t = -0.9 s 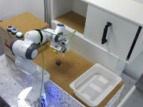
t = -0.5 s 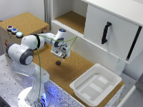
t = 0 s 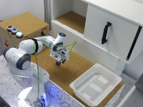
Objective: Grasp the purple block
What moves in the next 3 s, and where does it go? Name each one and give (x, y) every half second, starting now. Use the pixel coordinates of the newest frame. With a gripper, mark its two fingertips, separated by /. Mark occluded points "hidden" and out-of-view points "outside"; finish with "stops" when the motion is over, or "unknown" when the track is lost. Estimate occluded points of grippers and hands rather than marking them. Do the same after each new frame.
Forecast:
gripper: (62, 61)/(56, 57) (62, 61)/(55, 58) (62, 62)/(55, 58) (60, 62)/(56, 59) (59, 60)/(57, 58) (59, 51)/(57, 50) (59, 40)/(57, 39)

